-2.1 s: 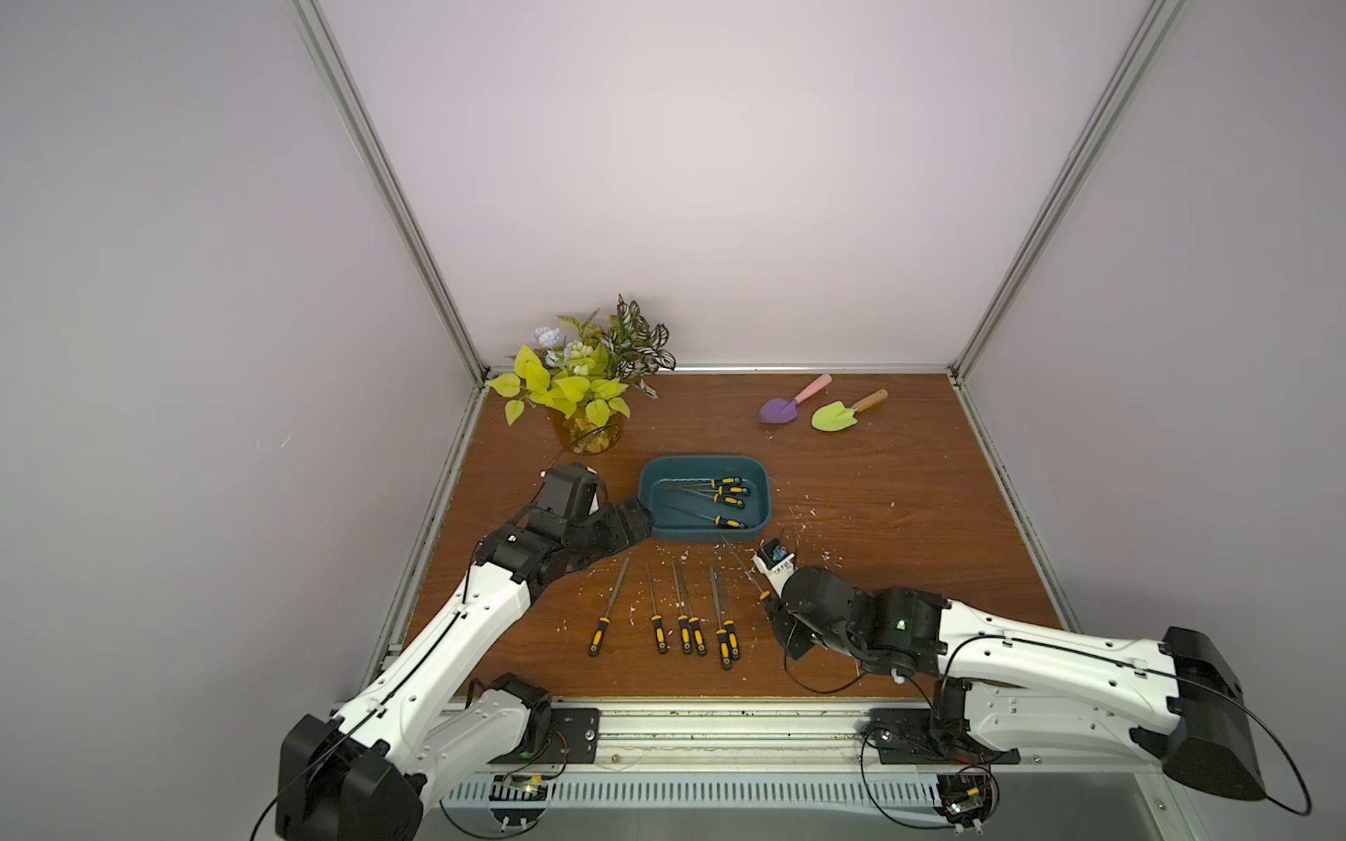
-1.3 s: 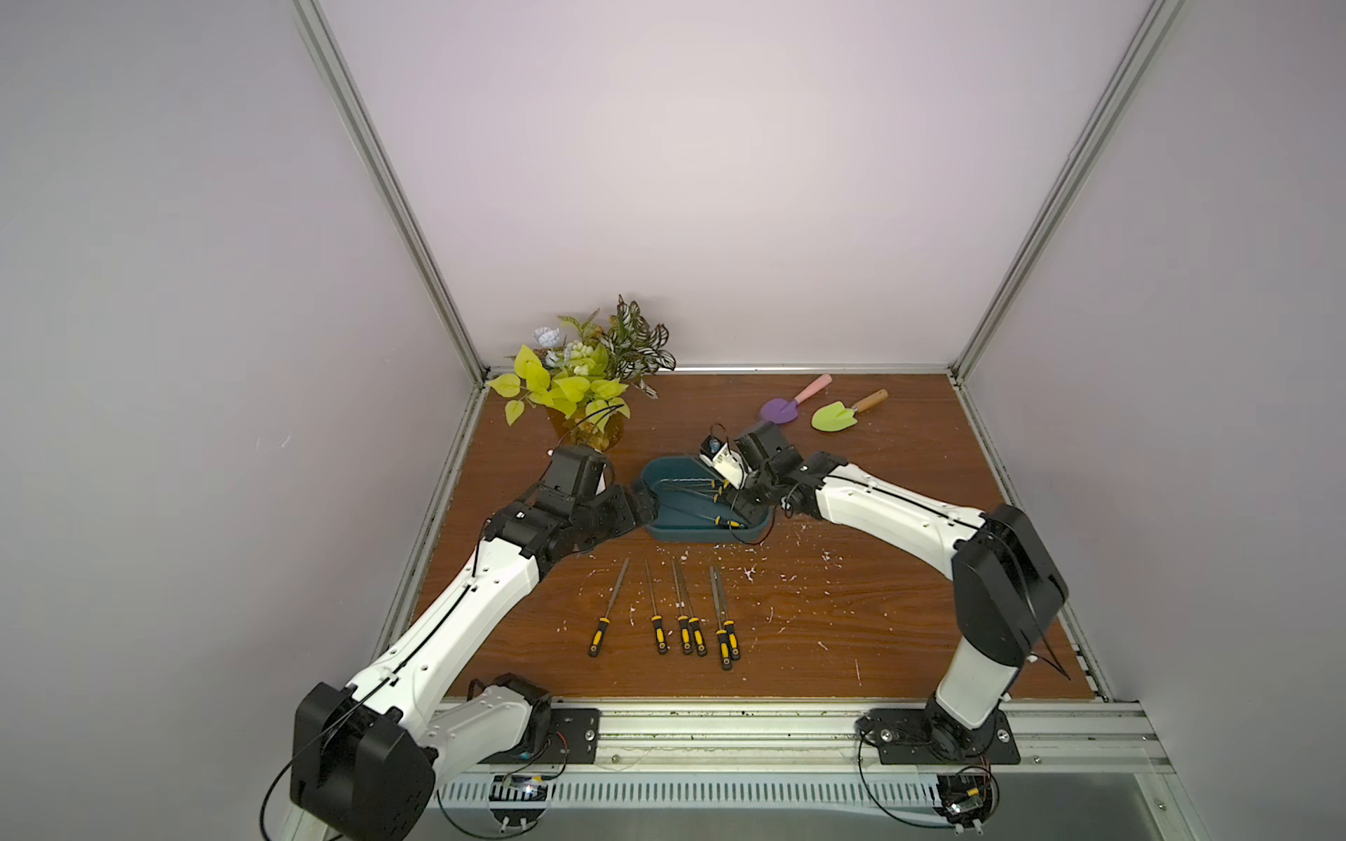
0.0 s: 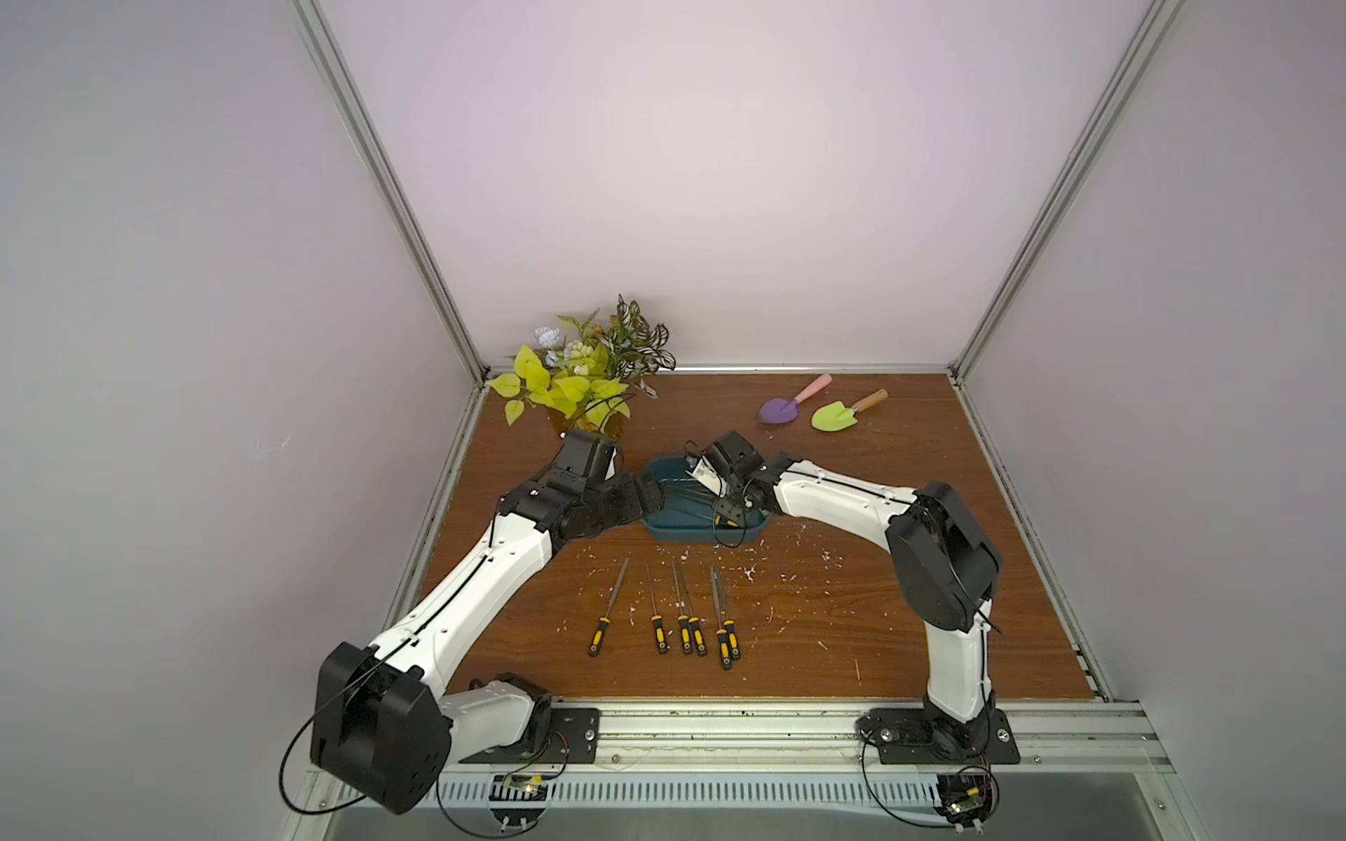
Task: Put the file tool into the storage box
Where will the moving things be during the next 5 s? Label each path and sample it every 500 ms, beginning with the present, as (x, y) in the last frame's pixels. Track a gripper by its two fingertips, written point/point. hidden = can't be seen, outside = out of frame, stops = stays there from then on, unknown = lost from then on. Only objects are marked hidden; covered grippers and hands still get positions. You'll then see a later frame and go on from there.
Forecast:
left gripper: (656, 481)/(663, 507) (652, 498)/(658, 524) (652, 498)/(658, 524) (652, 498)/(658, 525) (650, 508)/(657, 535) (647, 520)/(655, 547) stops
right gripper: (723, 507)/(734, 492) (726, 511)/(738, 496) (726, 514)/(738, 498) (726, 507)/(740, 493) (726, 554)/(743, 546) (727, 616)/(746, 613) (717, 641)/(736, 637) (729, 640)/(746, 632) stops

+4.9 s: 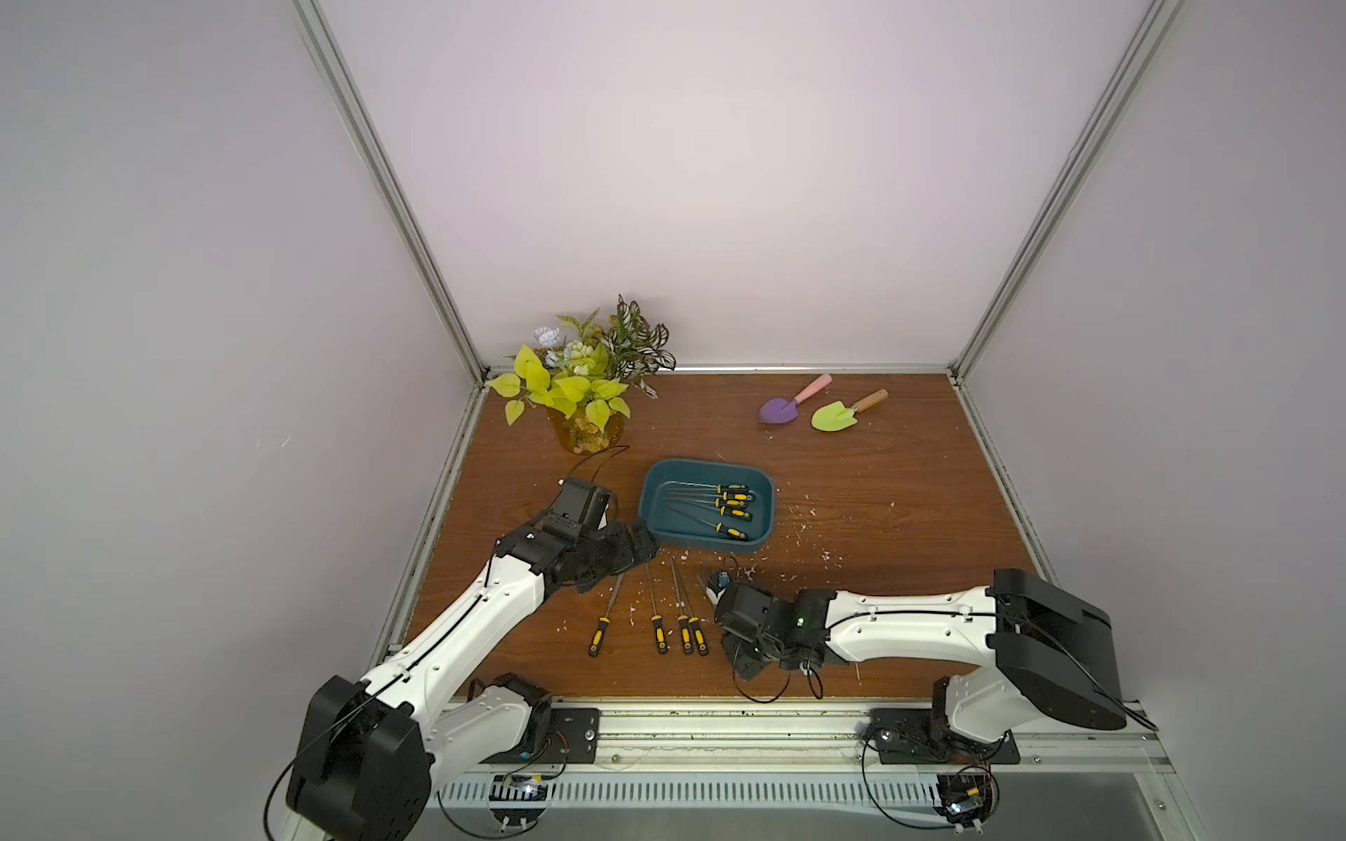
file with yellow-black handle: (723, 618) (721, 618) (732, 515) (719, 486) (708, 499) (711, 513) stops
left gripper: (648, 526)/(656, 553) (648, 526)/(656, 553) (646, 494)/(656, 521) (652, 490)/(660, 515) (657, 481)/(664, 507) (660, 475)/(667, 502) (660, 492)/(667, 517) (658, 505)/(665, 530) (650, 511)/(660, 538) stops
right gripper: (730, 639)/(744, 631) (734, 641)/(742, 635) (749, 549)/(757, 542) (740, 505)/(747, 496) (730, 515)/(737, 507) (732, 526)/(738, 517) (730, 517)/(742, 505) (755, 568)/(770, 557) (747, 627)/(763, 616) stops

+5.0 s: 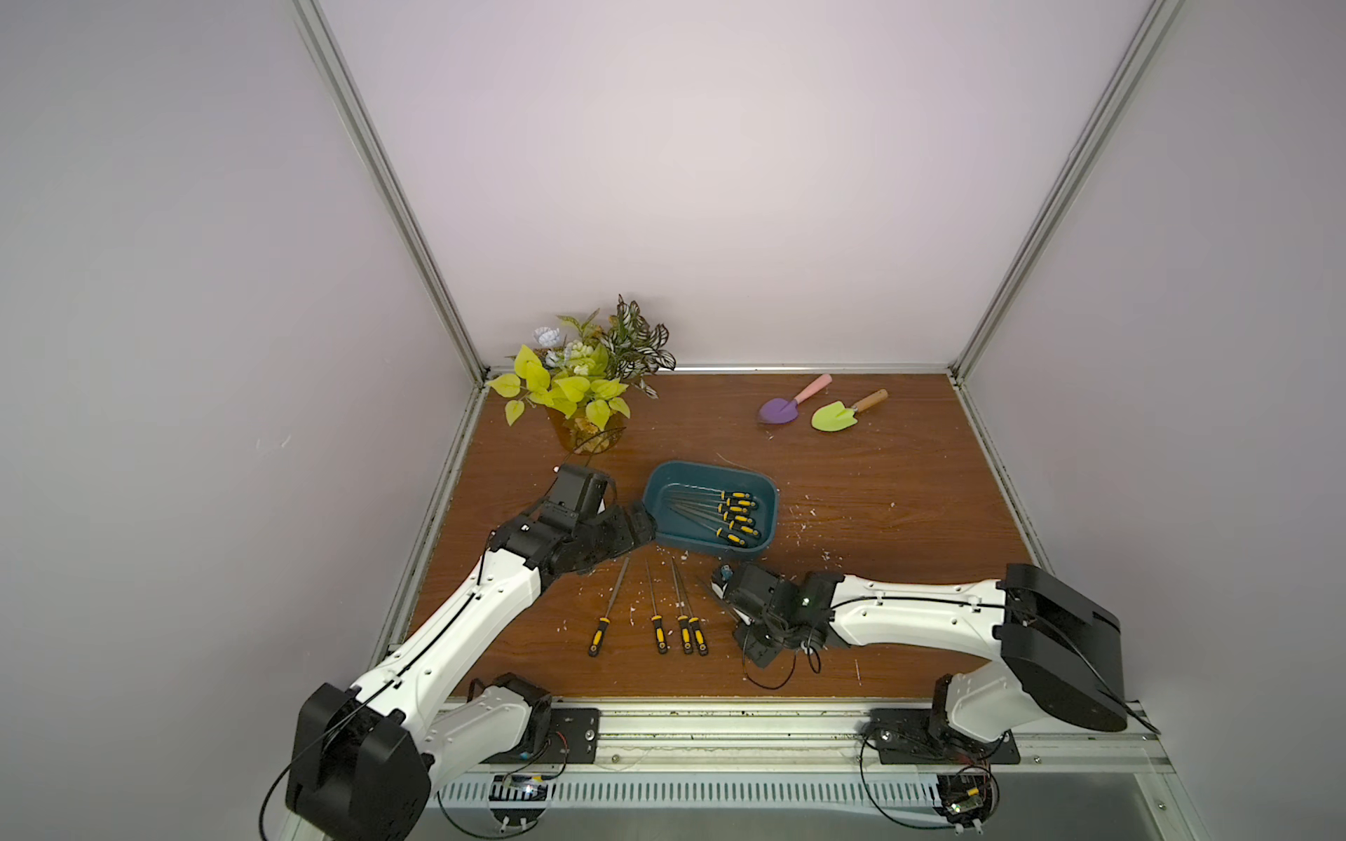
file with yellow-black handle: (738, 610) (700, 528) (705, 520) (709, 517) stops
file with yellow-black handle: (690, 608) (690, 608) (690, 608) (690, 608) (690, 608) (689, 608) (688, 608) (686, 608) (684, 593) (682, 569) (680, 545)
left gripper: (646, 509)/(656, 536) (637, 492)/(648, 524) (643, 484)/(652, 515) (644, 481)/(652, 511) (641, 480)/(649, 511) (639, 489)/(647, 520) (637, 504)/(647, 534) (636, 519)/(646, 549) (635, 521)/(645, 550) (634, 512)/(644, 542) (633, 504)/(644, 534)
right gripper: (747, 627)/(755, 620) (721, 553)/(730, 545) (726, 538)/(733, 530) (723, 540)/(732, 530) (716, 552)/(729, 542) (709, 571)/(723, 561) (702, 595)/(716, 586) (695, 619)/(709, 610) (694, 616)/(708, 608) (698, 594)/(709, 587) (702, 572)/(711, 566)

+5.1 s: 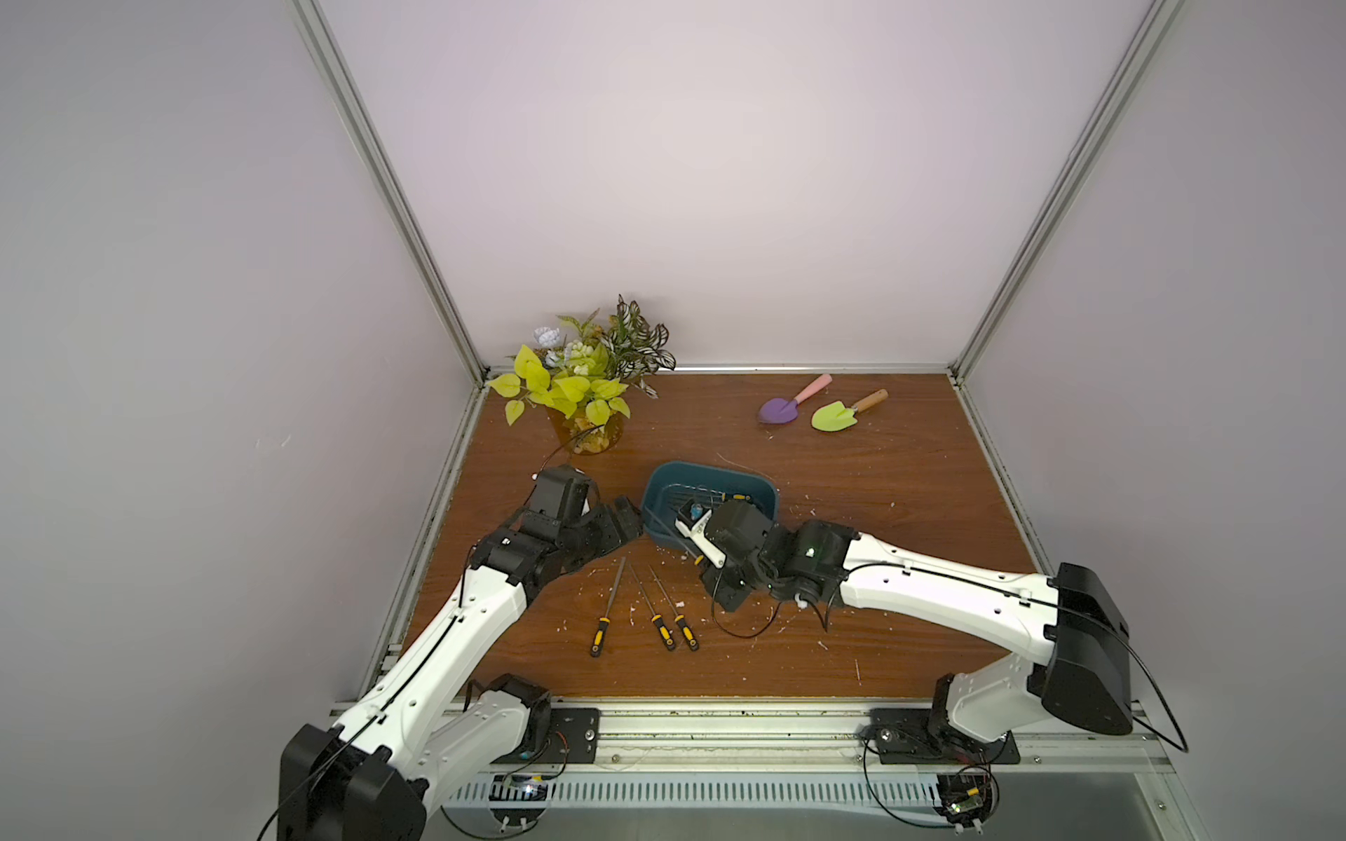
file with yellow-black handle: (679, 540) (708, 505) (709, 517) stops
file with yellow-black handle: (675, 612) (675, 612) (675, 612) (675, 612) (675, 612) (675, 612) (675, 612) (675, 612) (676, 607) (689, 570) (720, 497)
right gripper: (702, 568)/(711, 561) (728, 524)/(734, 516) (727, 533)/(735, 524) (724, 540)/(737, 527) (710, 568)/(726, 558) (684, 629)/(701, 620) (685, 629)/(702, 620) (672, 632)/(691, 624) (684, 627)/(692, 621) (709, 596)/(717, 587) (741, 523)/(749, 515)

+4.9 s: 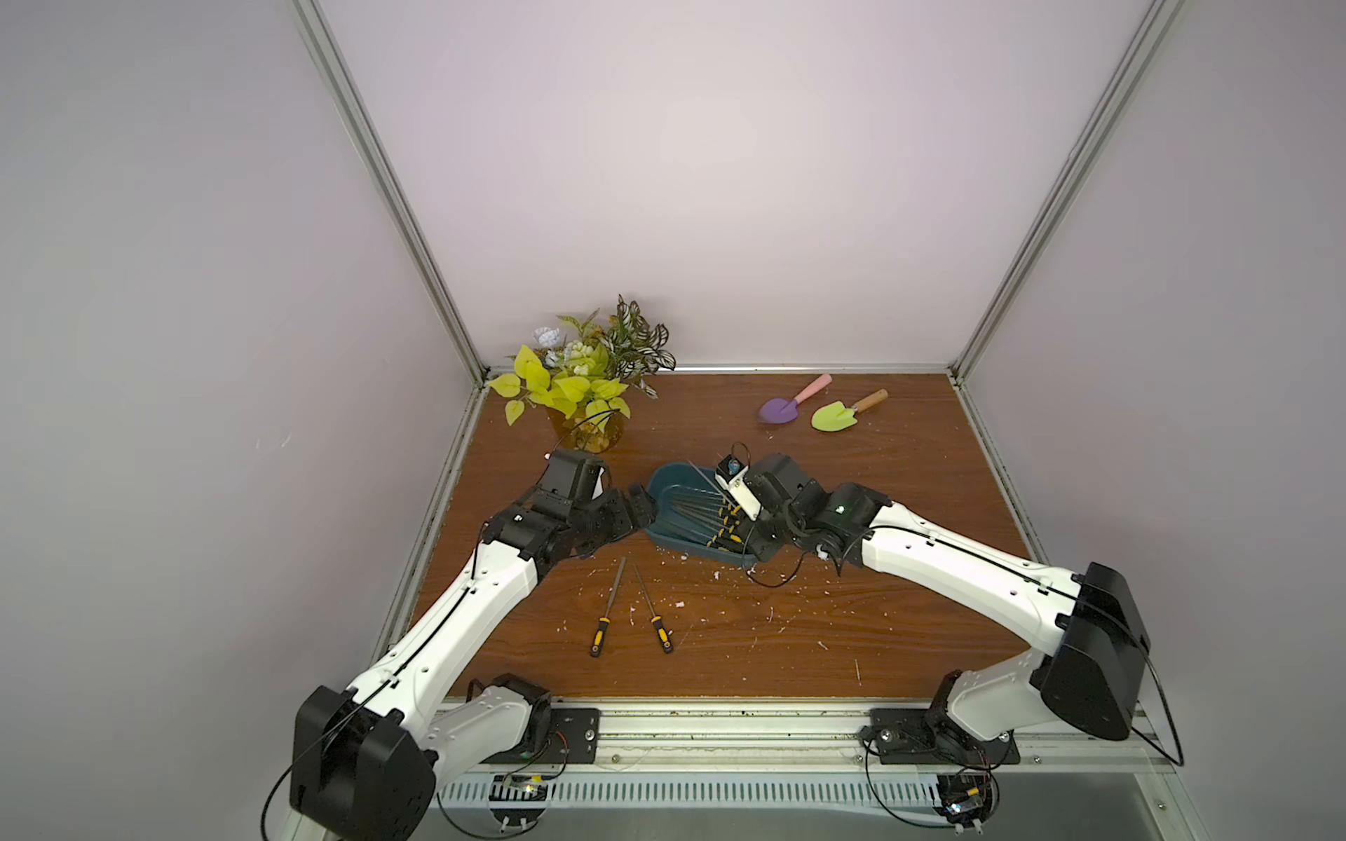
file with yellow-black handle: (654, 610) (654, 610) (654, 610) (654, 610) (654, 610) hidden hidden (663, 601) (663, 601) (664, 554) (692, 525)
left gripper: (646, 488)/(656, 517) (645, 485)/(656, 512) (627, 477)/(640, 506) (613, 494)/(626, 524) (595, 520)/(610, 551) (595, 521)/(610, 553) (596, 521)/(610, 553) (597, 521)/(612, 553) (597, 521)/(612, 553) (595, 516)/(610, 547) (615, 519)/(629, 551)
right gripper: (742, 524)/(751, 515) (735, 522)/(743, 513) (722, 525)/(736, 513) (685, 573)/(701, 563) (645, 635)/(664, 627) (644, 635)/(661, 627) (654, 632)/(668, 624) (665, 623)/(676, 617) (669, 628)/(677, 621) (683, 581)/(692, 573) (710, 548)/(718, 540)

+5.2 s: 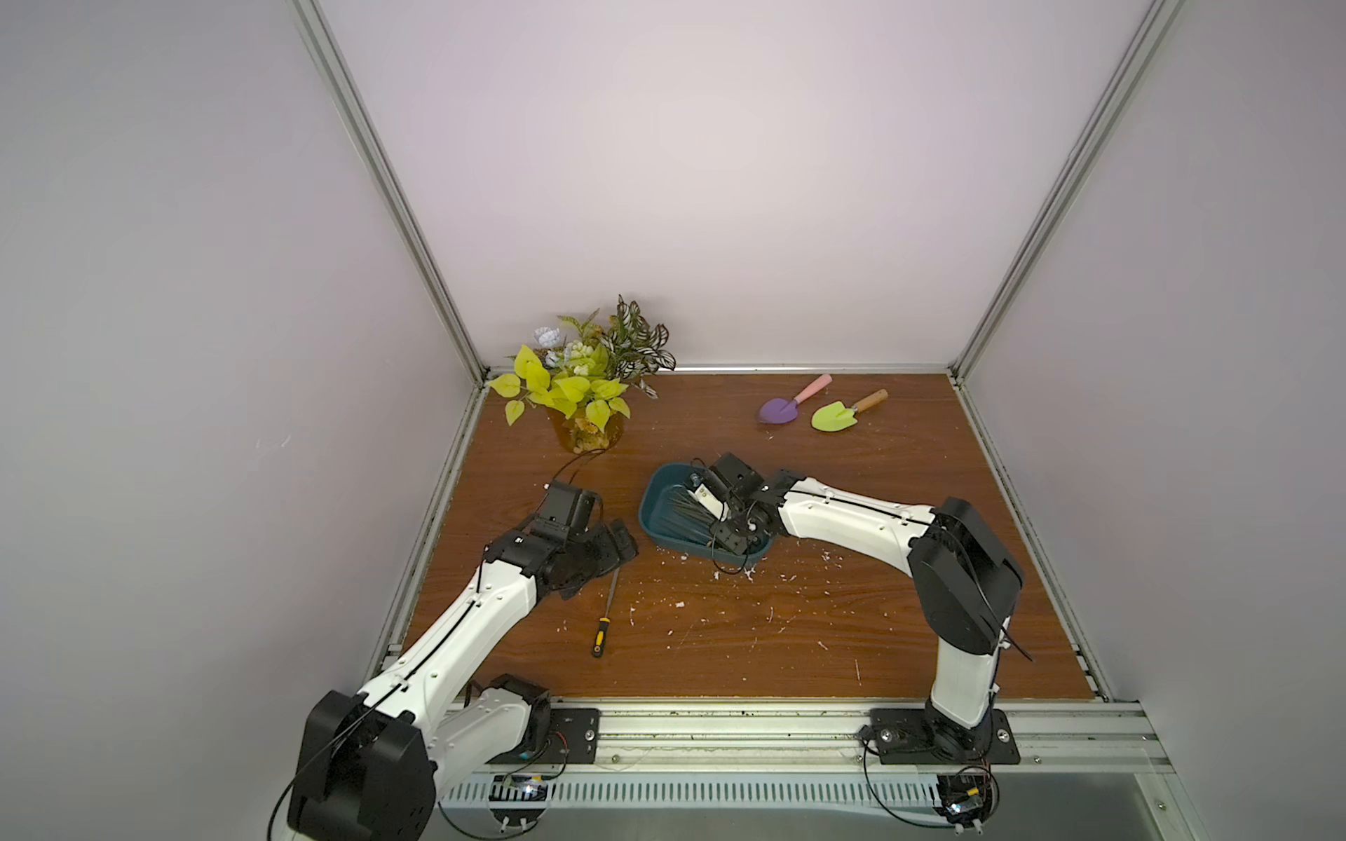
file with yellow-black handle: (606, 610) (614, 611) (620, 610) (625, 607) (627, 606) (622, 594) (681, 520) (703, 514) (711, 528) stops
left gripper: (625, 521)/(637, 553) (648, 560)/(660, 592) (646, 567)/(658, 600) (605, 530)/(621, 559) (583, 514)/(599, 541) (574, 501)/(592, 532) (577, 497)/(596, 528) (587, 496)/(602, 528) (597, 496)/(608, 528) (524, 501)/(598, 497) (519, 488)/(591, 481)
right gripper: (721, 536)/(730, 528) (721, 537)/(734, 526) (702, 563)/(717, 551) (653, 623)/(671, 614) (630, 640)/(644, 633) (636, 620)/(645, 612) (701, 545)/(710, 537) (728, 530)/(740, 520) (742, 532)/(757, 521) (867, 500)/(943, 510) (885, 492)/(965, 507)

